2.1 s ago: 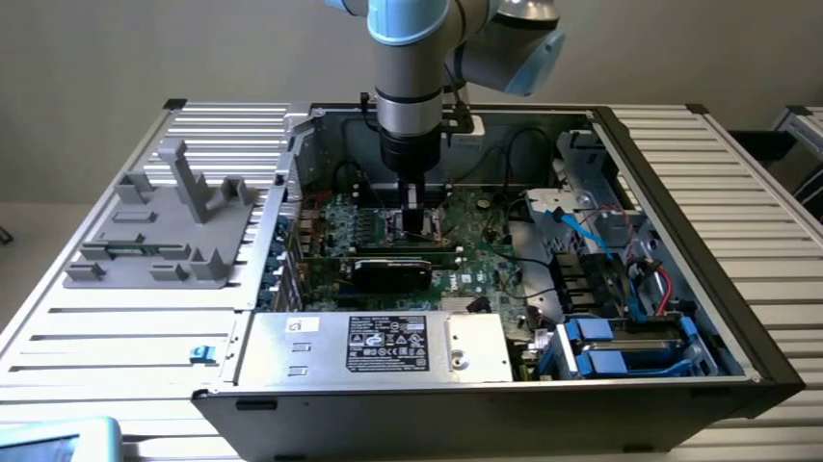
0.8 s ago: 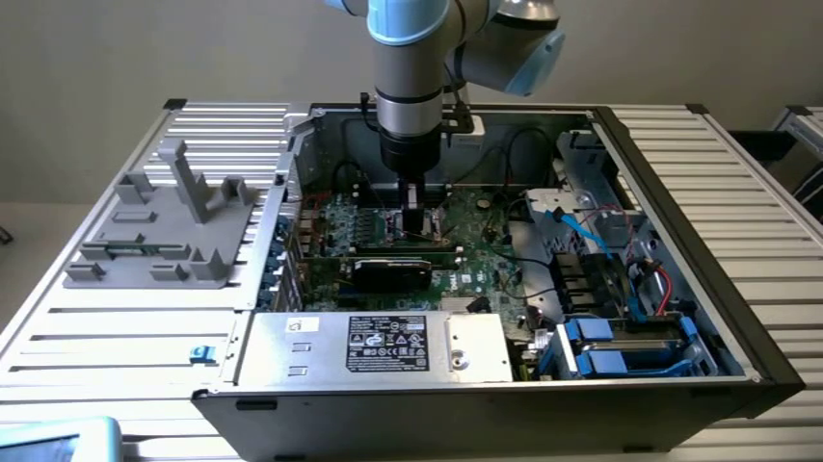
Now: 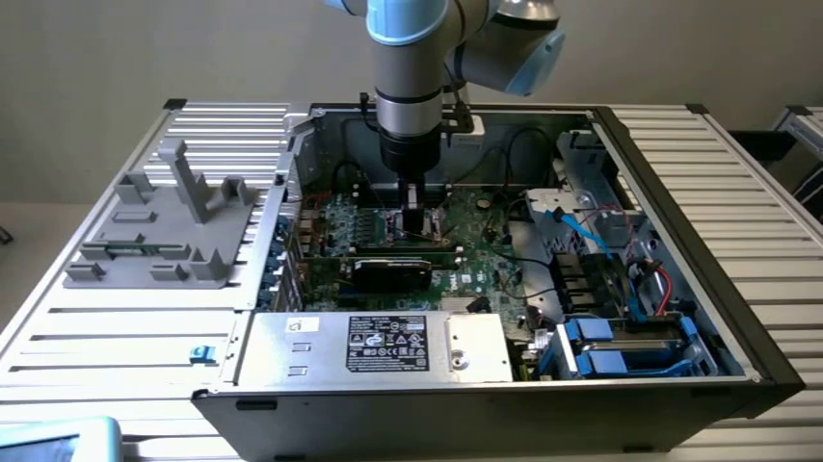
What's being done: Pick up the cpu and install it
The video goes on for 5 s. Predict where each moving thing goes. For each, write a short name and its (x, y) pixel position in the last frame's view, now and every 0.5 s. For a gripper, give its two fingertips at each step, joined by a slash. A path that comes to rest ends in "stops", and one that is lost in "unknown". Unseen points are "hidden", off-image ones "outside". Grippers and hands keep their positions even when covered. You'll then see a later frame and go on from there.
gripper: (413, 237)/(412, 215) (413, 237)/(412, 215) (413, 237)/(412, 215) (413, 237)/(412, 214) (413, 237)/(412, 214) (413, 236)/(412, 214) (413, 233)/(412, 211) (414, 229)/(413, 206) (414, 222)/(413, 200) (414, 216)/(413, 193) (415, 208)/(414, 186)

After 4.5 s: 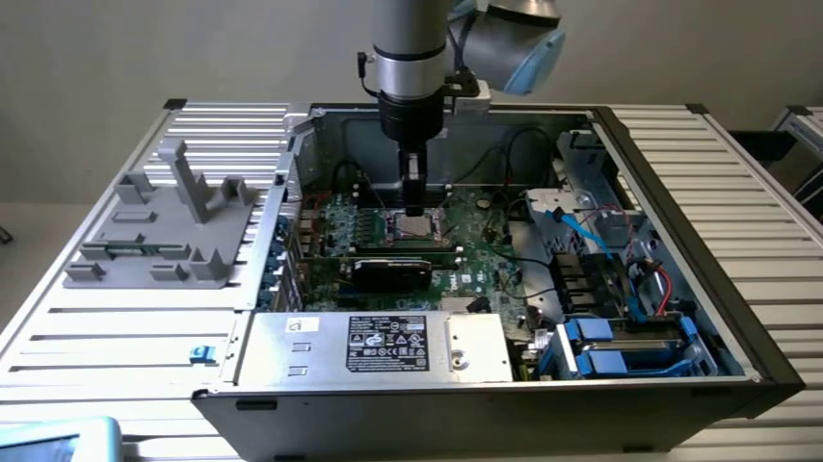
gripper: (414, 216)/(413, 193) (415, 208)/(414, 186) (415, 199)/(414, 177) (416, 194)/(415, 172) (416, 194)/(415, 172) (416, 194)/(415, 172) (416, 192)/(415, 175) (415, 187)/(415, 181) (415, 184)/(415, 184) (422, 184)/(422, 184) (432, 184)/(432, 184)

